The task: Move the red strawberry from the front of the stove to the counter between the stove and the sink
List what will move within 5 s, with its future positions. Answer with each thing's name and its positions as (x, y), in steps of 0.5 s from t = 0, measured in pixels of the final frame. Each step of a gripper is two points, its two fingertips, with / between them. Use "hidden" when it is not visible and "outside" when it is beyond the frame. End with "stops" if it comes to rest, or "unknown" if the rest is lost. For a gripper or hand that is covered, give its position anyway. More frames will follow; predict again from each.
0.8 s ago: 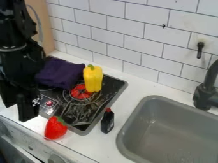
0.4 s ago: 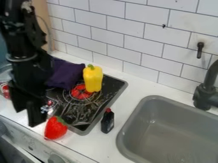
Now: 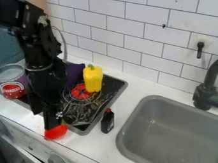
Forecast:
red strawberry: (56, 128) (56, 128) (56, 128) (57, 117) (83, 101) (108, 95) (122, 96) (125, 97) (124, 100) stops
black robot gripper: (53, 127)/(39, 112) (61, 132)/(45, 118) (65, 134)/(50, 121) (65, 123)/(51, 111) (92, 107)/(77, 96) (118, 101)/(101, 90) (133, 102)/(116, 91) (136, 104)/(119, 92) (131, 102)/(113, 91) (104, 97)/(85, 85) (72, 96)/(51, 84)

